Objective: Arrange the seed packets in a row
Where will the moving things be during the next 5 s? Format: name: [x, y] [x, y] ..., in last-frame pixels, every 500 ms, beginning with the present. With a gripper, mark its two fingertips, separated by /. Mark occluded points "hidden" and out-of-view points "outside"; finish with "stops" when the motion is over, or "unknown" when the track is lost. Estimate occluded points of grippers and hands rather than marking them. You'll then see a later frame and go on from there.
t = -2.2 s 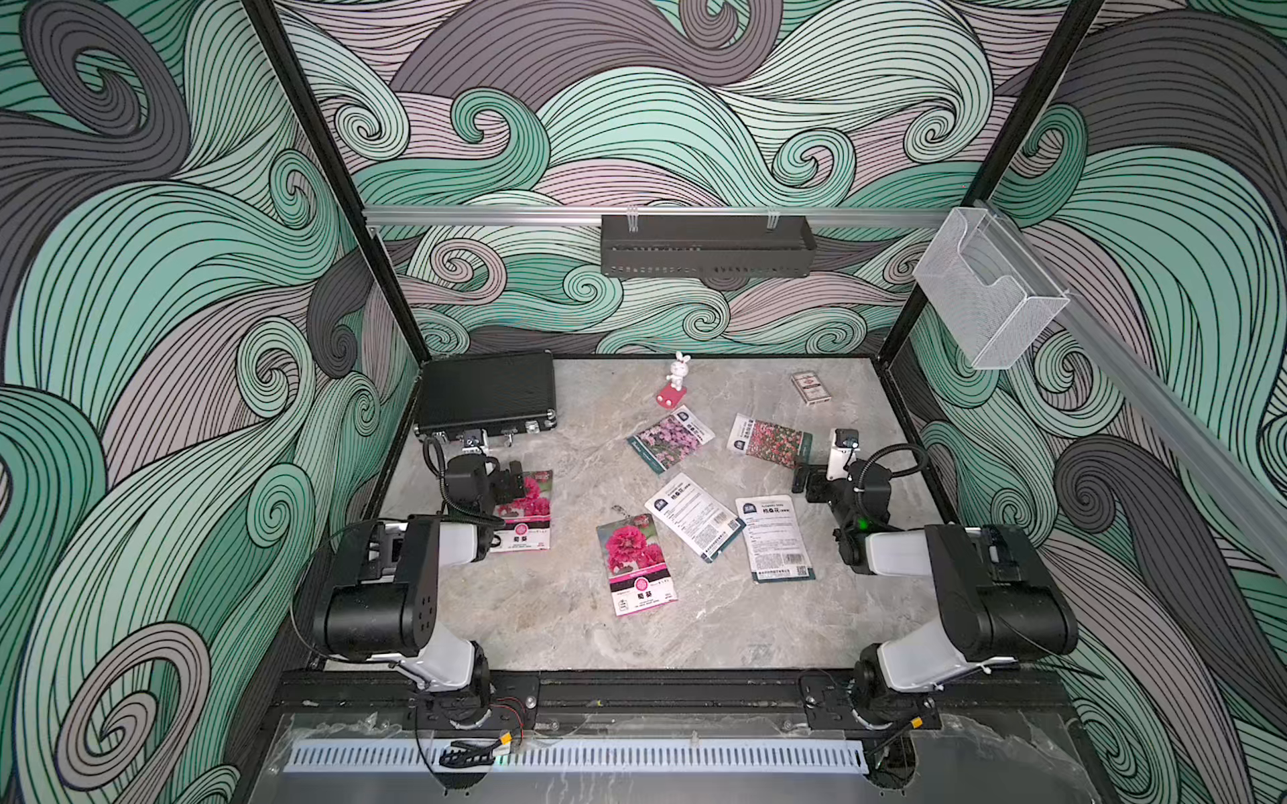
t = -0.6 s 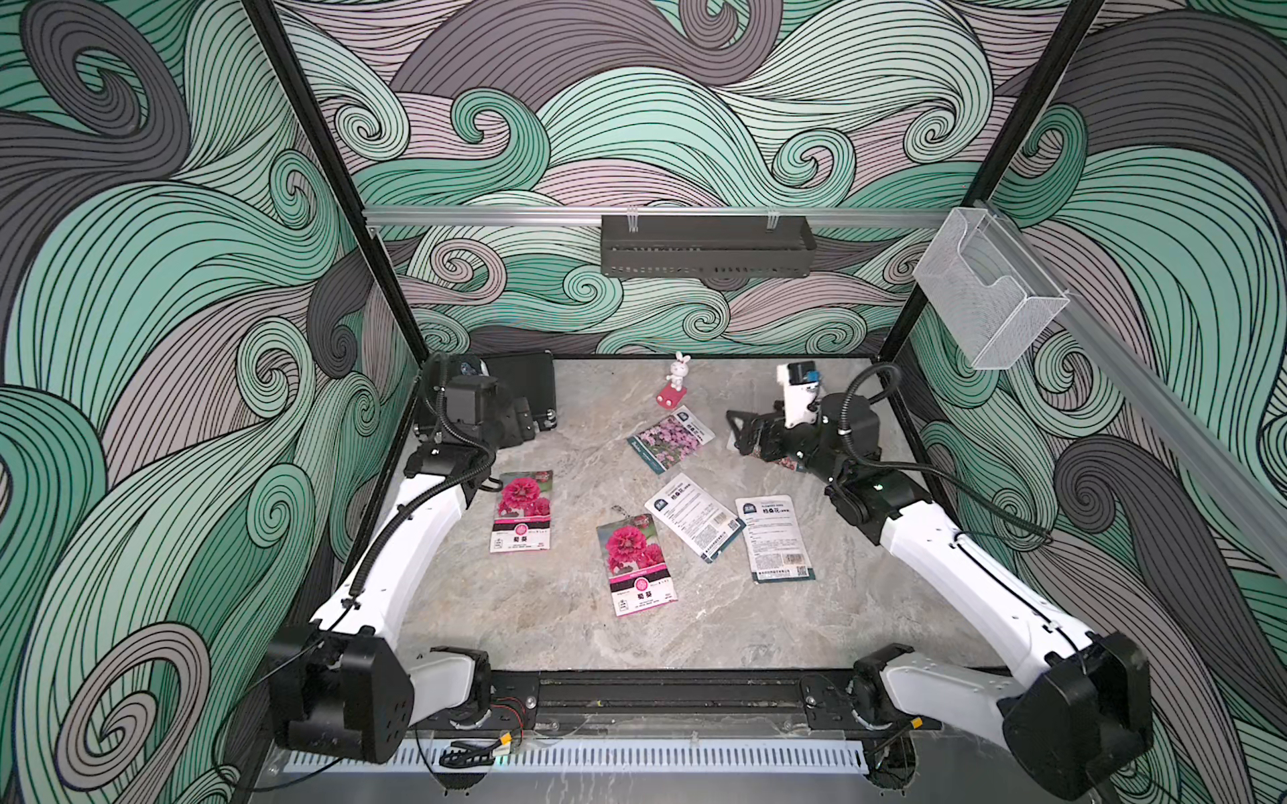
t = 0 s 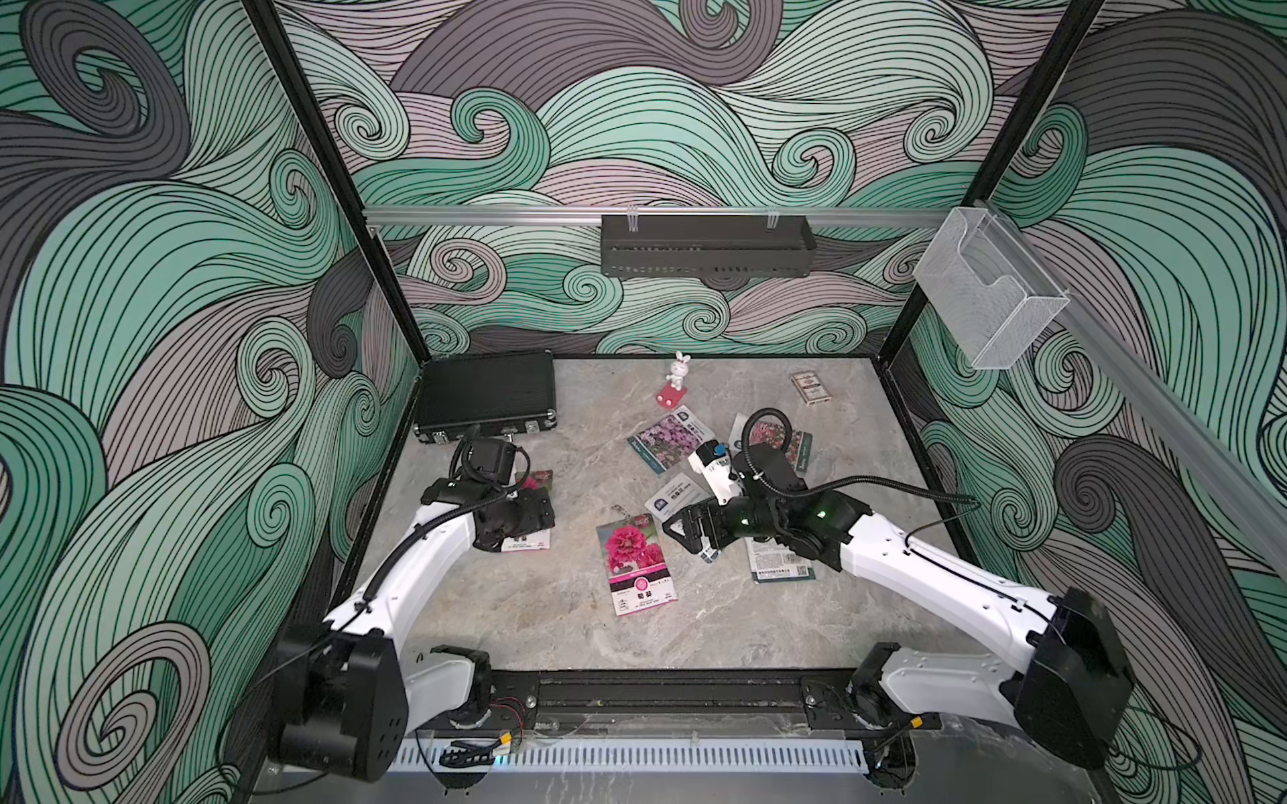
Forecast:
pink flower seed packet: [523, 511] [523, 511] [523, 511] [519, 510] [512, 508] [509, 507] [509, 507] [509, 507] [506, 510] [499, 516] [497, 519]
robot's left gripper: [508, 531]/[552, 516] [508, 519]/[552, 512] [506, 521]/[546, 519] [511, 524]/[551, 524] [497, 523]/[537, 522] [503, 499]/[544, 496] [498, 509]/[536, 502] [500, 522]/[533, 508] [497, 526]/[528, 506] [489, 536]/[521, 513] [469, 462]/[511, 437]
robot's right gripper: [664, 527]/[701, 511] [658, 526]/[693, 509] [652, 524]/[685, 504] [653, 529]/[686, 509] [653, 528]/[685, 508] [656, 534]/[689, 516] [655, 545]/[689, 527] [657, 548]/[691, 529] [658, 548]/[692, 528] [658, 549]/[692, 530] [658, 556]/[694, 544]

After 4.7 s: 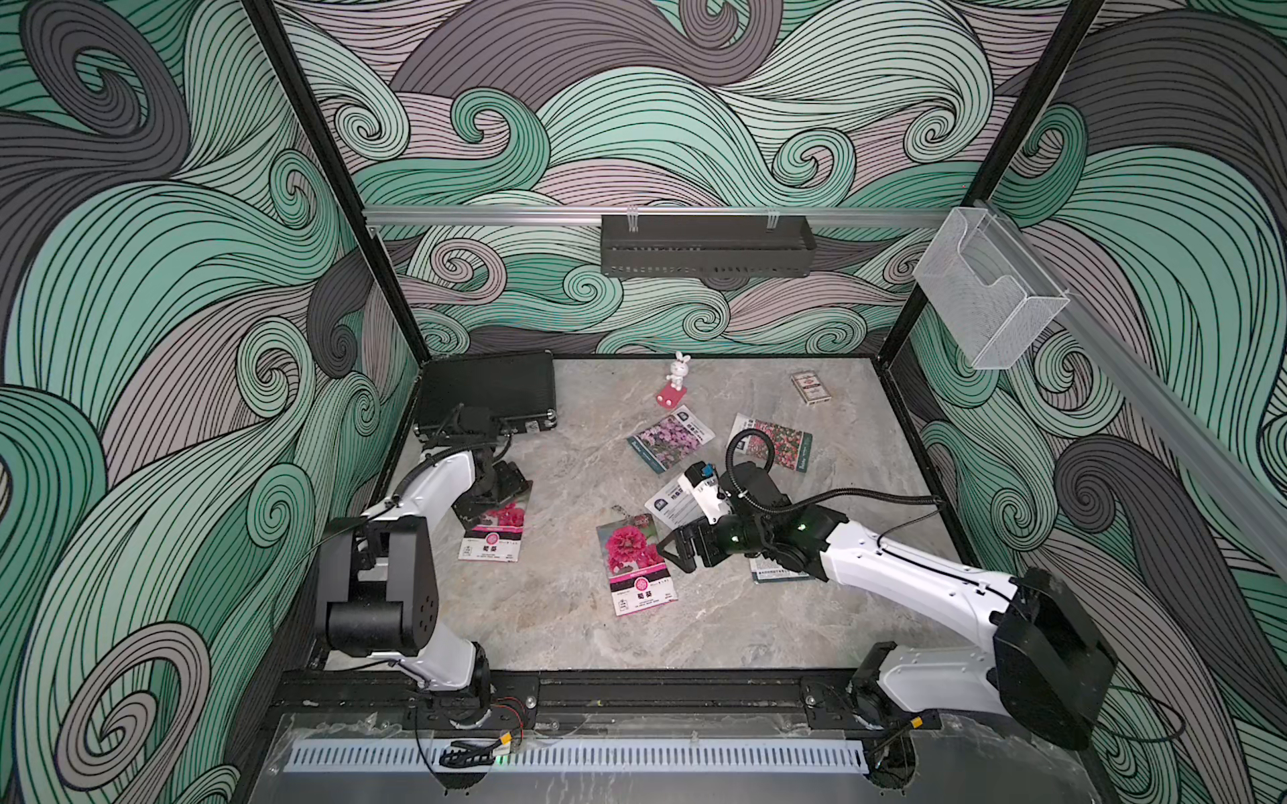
pink flower seed packet: [636, 563] [636, 563] [636, 563] [636, 563] [638, 561] [641, 559] [641, 553] [640, 548] [594, 508] [569, 513] [562, 518]
robot's left gripper: [480, 519]/[518, 494] [482, 492]/[525, 469] [523, 517]/[564, 504] [586, 545]/[595, 544] [602, 565]/[603, 565] [612, 558]/[613, 558] [615, 555]/[616, 555] [601, 555]/[602, 555] [547, 513]/[548, 512] [523, 526]/[524, 526] [524, 527]/[526, 526]
robot's right gripper: [658, 550]/[693, 532] [653, 575]/[689, 566] [636, 569]/[670, 567] [648, 565]/[678, 567] [644, 563]/[671, 566] [640, 562]/[664, 564] [654, 568]/[666, 570] [661, 563]/[662, 564] [608, 504]/[609, 504] [579, 522]/[580, 523] [583, 531]/[584, 531]

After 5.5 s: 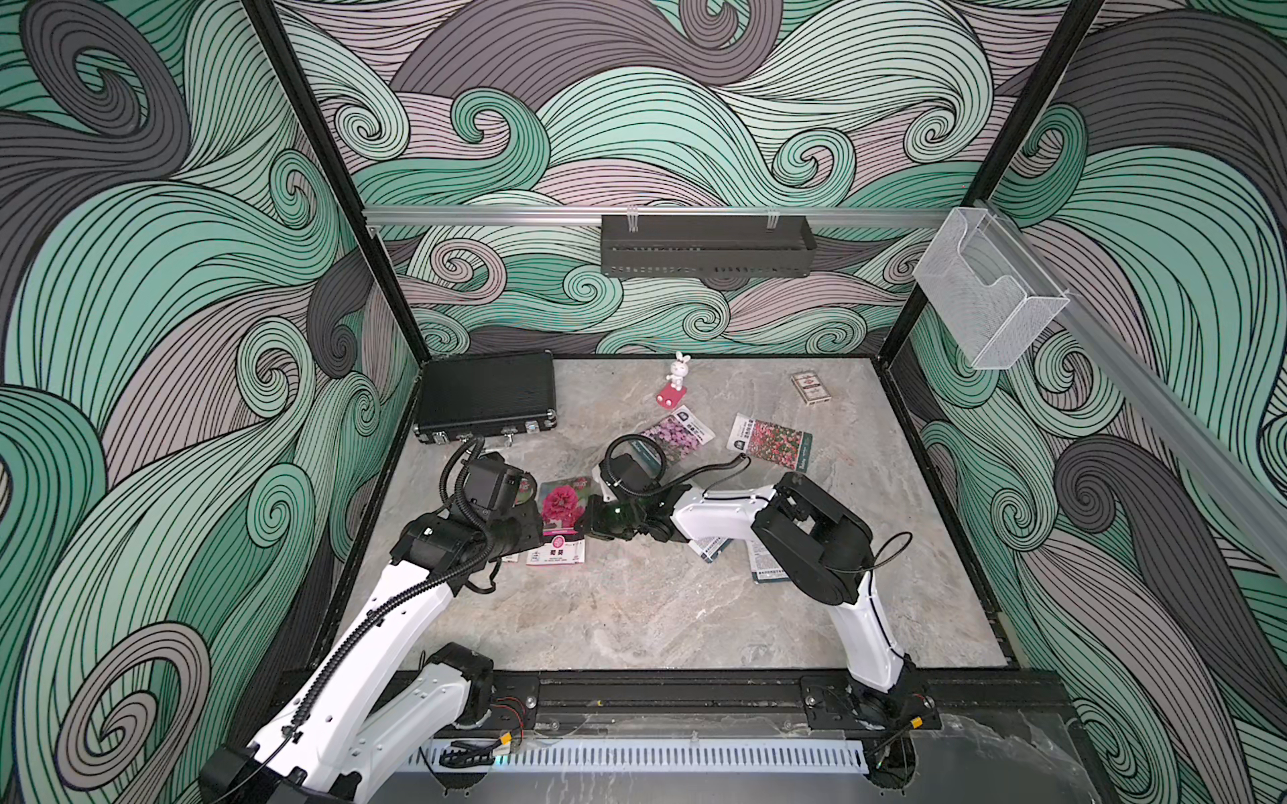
robot's left gripper: [512, 530]/[540, 522] [510, 529]/[542, 520] [507, 530]/[543, 520] [507, 530]/[544, 519] [535, 550]/[566, 539] [540, 559]/[569, 546] [539, 564]/[568, 551] [536, 564]/[565, 552] [547, 527]/[576, 516] [605, 503]/[634, 497] [629, 513]/[656, 507]
robot's right gripper: [576, 526]/[577, 526] [576, 528]/[579, 529] [568, 524]/[581, 526] [584, 511]/[609, 515] [612, 504]/[634, 503] [628, 507]/[650, 504] [629, 509]/[649, 506] [630, 511]/[650, 509] [649, 474]/[669, 474] [700, 466]/[721, 473] [710, 489]/[734, 494]

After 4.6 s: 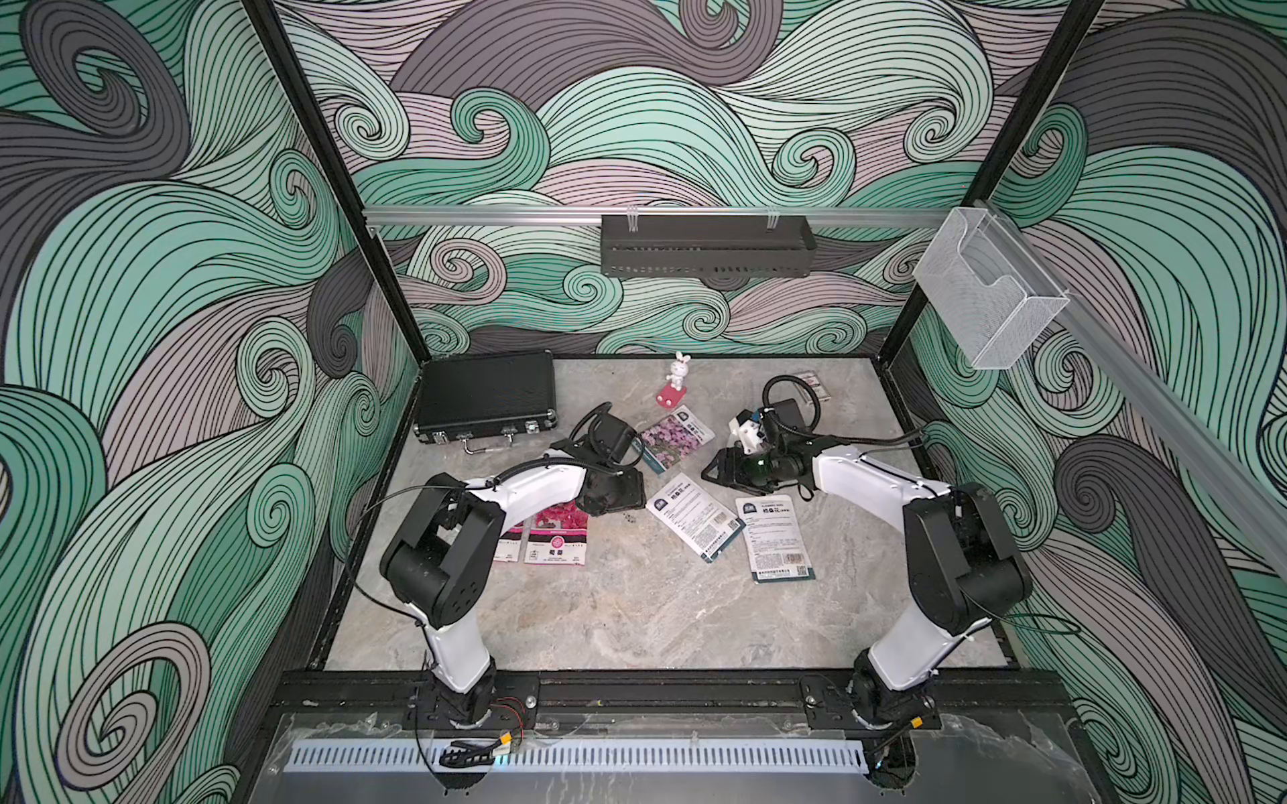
purple flower seed packet with white back: [694, 517] [694, 517] [694, 517] [700, 515] [699, 513] [698, 515] [698, 494] [688, 478] stops
robot's left gripper: [615, 506]/[643, 500] [632, 511]/[659, 505] [645, 504]/[671, 498] [658, 503]/[684, 498] [665, 508]/[686, 504] [672, 513]/[674, 512] [677, 493]/[678, 493] [677, 466]/[679, 466] stops
robot's right gripper: [703, 475]/[724, 482] [715, 498]/[739, 503] [716, 520]/[741, 524] [712, 526]/[737, 529] [710, 524]/[735, 528] [709, 524]/[733, 527] [725, 503]/[752, 502] [719, 501]/[747, 489] [697, 500]/[725, 483] [681, 513]/[706, 495] [686, 489]/[695, 483]

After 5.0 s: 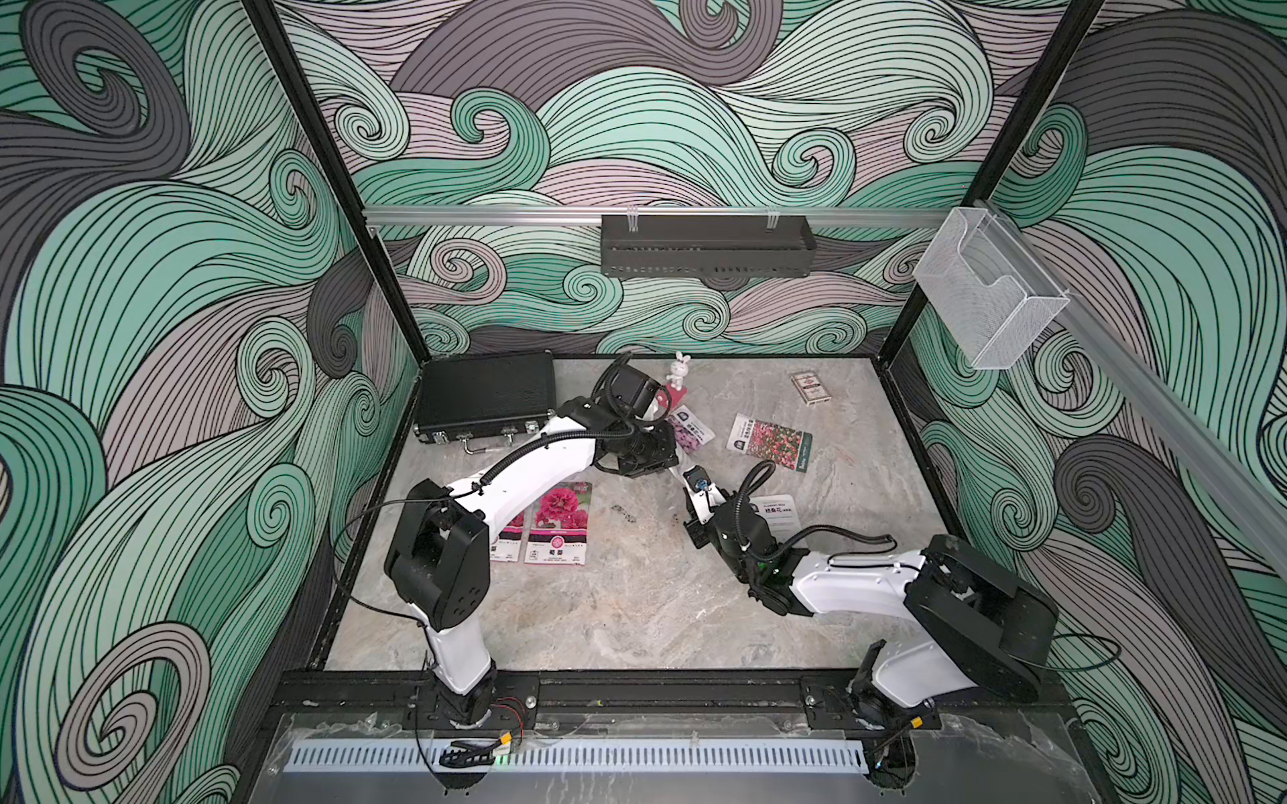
purple flower seed packet with white back: [686, 478] [688, 478] [688, 468] [659, 493] [642, 507] [633, 515] [623, 523] stops
robot's left gripper: [675, 464]/[677, 464] [668, 466]/[684, 460] [659, 423]/[686, 413] [608, 416]/[636, 407] [582, 444]/[613, 436] [576, 449]/[608, 442] [577, 449]/[609, 442] [574, 454]/[606, 447] [620, 479]/[650, 475] [693, 521]/[721, 521] [728, 531]/[756, 531]
robot's right gripper: [686, 489]/[695, 483] [691, 481]/[693, 481] [699, 483]/[700, 483] [670, 501]/[671, 501] [646, 527]/[647, 527] [631, 530]/[634, 531] [637, 525]/[651, 531] [658, 499]/[678, 500] [740, 471]/[774, 480] [797, 511]/[828, 534] [794, 529]/[823, 552]

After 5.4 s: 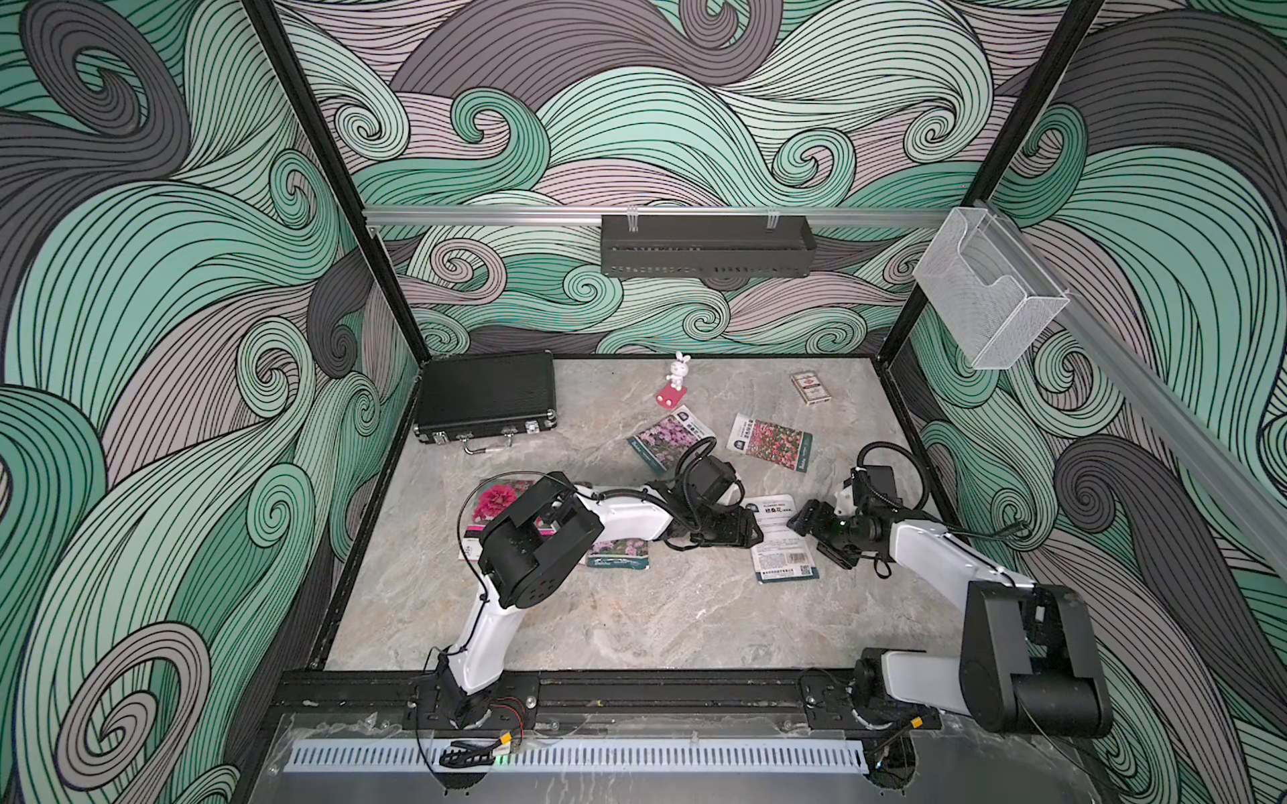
white-backed seed packet with teal edge: [776, 539] [778, 537] [776, 537] [778, 532] [775, 527] [751, 507] [726, 497] [718, 491] stops
robot's left gripper: [734, 540]/[762, 540] [742, 540]/[770, 537] [745, 535]/[771, 531] [753, 521]/[774, 518] [758, 524]/[763, 523] [744, 504]/[745, 504] [711, 467]/[712, 467] stops
robot's right gripper: [789, 524]/[817, 546] [785, 521]/[810, 542] [781, 522]/[805, 543] [781, 523]/[803, 544] [780, 523]/[803, 543] [782, 511]/[810, 523] [749, 501]/[778, 498] [723, 505]/[752, 495] [707, 512]/[734, 500] [703, 509]/[727, 499] [706, 502]/[717, 497]

